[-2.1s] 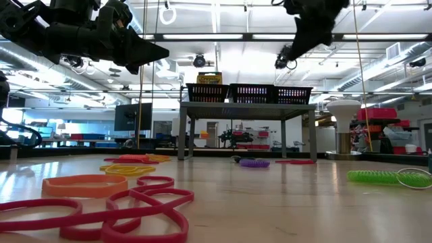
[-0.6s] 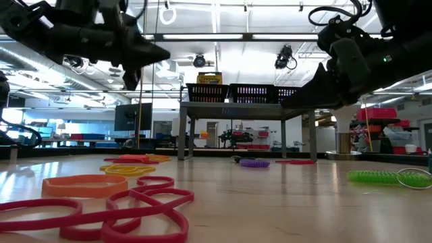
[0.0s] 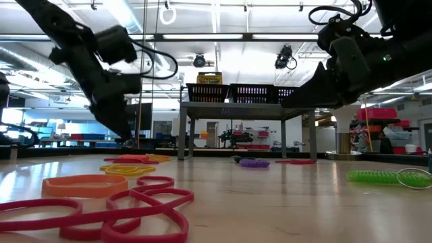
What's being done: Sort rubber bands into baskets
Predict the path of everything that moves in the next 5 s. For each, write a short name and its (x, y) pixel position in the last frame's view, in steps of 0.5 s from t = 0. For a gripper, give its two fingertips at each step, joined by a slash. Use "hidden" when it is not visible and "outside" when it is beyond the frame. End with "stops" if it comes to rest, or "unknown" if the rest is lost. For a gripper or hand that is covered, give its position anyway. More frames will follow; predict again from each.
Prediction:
long yellow rubber band: (150, 159) (150, 159) (146, 152) (141, 145) (140, 135) (160, 118) (190, 113) (219, 112) (233, 108) (238, 116) (240, 120)
robot's left gripper: (130, 140)/(131, 138) (138, 163)/(138, 164) (126, 158)/(126, 158) (130, 128)/(130, 128) (136, 90)/(136, 90) (166, 69)/(166, 69) (198, 62)/(198, 61) (212, 59)/(212, 59) (235, 54)/(235, 54) (220, 73)/(222, 65) (174, 68)/(173, 61)
robot's right gripper: (281, 104)/(281, 104) (281, 103)/(281, 103) (281, 103)/(281, 103) (280, 100)/(280, 100) (279, 97)/(279, 97) (273, 81)/(274, 83) (234, 87)/(239, 92) (219, 82)/(227, 90) (218, 80)/(224, 88) (227, 100)/(227, 100) (227, 102)/(227, 102)

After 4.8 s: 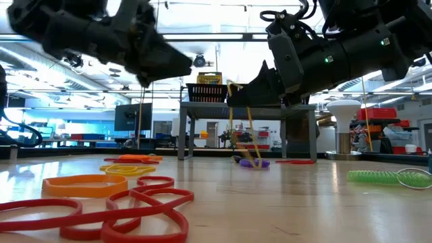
long yellow rubber band: (244, 126) (234, 111) (229, 72) (231, 43) (235, 26) hidden hidden hidden hidden hidden hidden
robot's left gripper: (191, 71)/(191, 63) (163, 64)/(163, 57) (164, 68)/(164, 61) (164, 69)/(164, 63) stops
robot's right gripper: (228, 103)/(228, 103) (220, 85)/(220, 85) (219, 45)/(219, 45) (220, 21)/(220, 21) (230, 23)/(230, 23) (241, 72)/(242, 72) (239, 82)/(244, 83) (242, 67)/(255, 72) (248, 78)/(255, 80) (257, 78)/(258, 78) (265, 93)/(265, 94)

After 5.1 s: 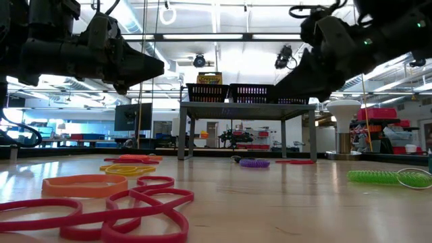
wide orange rubber band: (85, 186) (85, 186) (85, 186) (85, 186) (85, 186) (87, 184) (89, 181) (91, 179) (143, 116) (200, 54) (229, 59)
robot's left gripper: (164, 70)/(164, 64) (164, 65)/(163, 56) (168, 93)/(169, 85) (178, 87)/(178, 87) (171, 97)/(170, 96) (131, 128)/(119, 124) (118, 167)/(98, 166) (100, 185)/(85, 185) (142, 125)/(142, 125) (200, 41)/(200, 41) (233, 51)/(233, 51)
robot's right gripper: (269, 94)/(269, 95) (272, 96)/(273, 97) (273, 97)/(273, 98) stops

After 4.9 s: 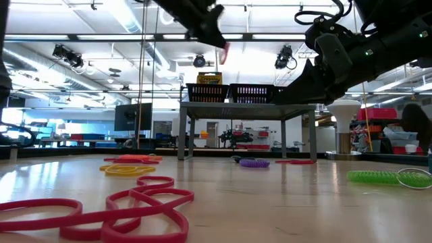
wide orange rubber band: (224, 53) (248, 82) hidden hidden hidden hidden hidden hidden hidden hidden hidden
green coil band with key ring: (389, 178) (389, 178) (389, 178) (389, 178) (389, 178) (389, 178) (389, 178) (390, 178) (391, 178) (383, 166) (338, 105)
robot's left gripper: (227, 47)/(227, 47) (242, 74)/(243, 74) (241, 63)/(245, 67) (202, 59)/(203, 59) (168, 57)/(167, 57) (157, 59)/(156, 58) stops
robot's right gripper: (274, 100)/(274, 101) (274, 101)/(274, 101) (274, 101)/(274, 102) (274, 101)/(275, 102) (266, 81)/(267, 82) (261, 50)/(261, 51) (276, 79)/(276, 80) (358, 126)/(355, 138) (371, 167)/(364, 164) (381, 185)/(377, 181) (316, 88)/(317, 89)

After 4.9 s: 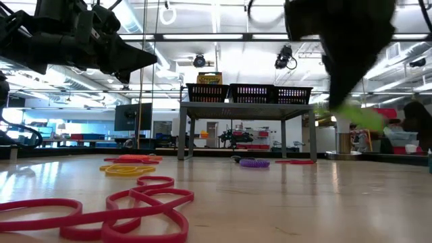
green coil band with key ring: (351, 115) (288, 61) hidden hidden hidden hidden hidden hidden hidden hidden hidden
robot's left gripper: (157, 59)/(157, 58) (157, 59)/(157, 58) (157, 59)/(157, 58) (157, 59)/(157, 58) (157, 59)/(157, 58) (157, 56)/(157, 56) (157, 53)/(157, 52) (149, 77)/(149, 77) (137, 125)/(127, 122) (153, 177)/(113, 190) (148, 185)/(131, 190)
robot's right gripper: (334, 112)/(334, 113) (281, 56)/(282, 58) (281, 74)/(282, 75) (282, 95)/(287, 95) (285, 75)/(294, 76) (305, 95)/(305, 95) (299, 80)/(299, 81) (304, 87)/(304, 88) (303, 101)/(304, 101) (301, 97)/(301, 98) (300, 95)/(301, 96)

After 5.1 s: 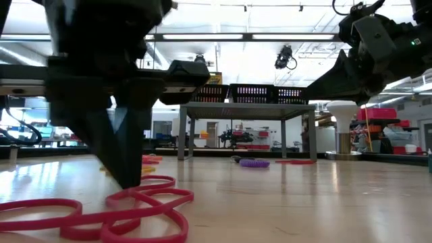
long red rubber band: (145, 209) (146, 209) (147, 209) (148, 209) (149, 200) (164, 166) (175, 153) (187, 139) (199, 123) (215, 95) (230, 67)
robot's left gripper: (144, 185)/(139, 187) (145, 130)/(143, 130) (181, 158)/(167, 160) (168, 171)/(160, 172) (163, 179)/(160, 179) (182, 110)/(182, 110) (196, 98)/(196, 98) (206, 77)/(206, 77) (208, 71)/(208, 71) (183, 60)/(181, 55) (154, 63)/(153, 57)
robot's right gripper: (300, 95)/(301, 96) (300, 95)/(300, 96) (299, 93)/(299, 94) (298, 92)/(298, 92) (298, 91)/(298, 92) (298, 92)/(298, 92) (290, 88)/(290, 89) (226, 98)/(233, 107) (186, 104)/(192, 109) (193, 101)/(193, 101) (225, 42)/(225, 42)

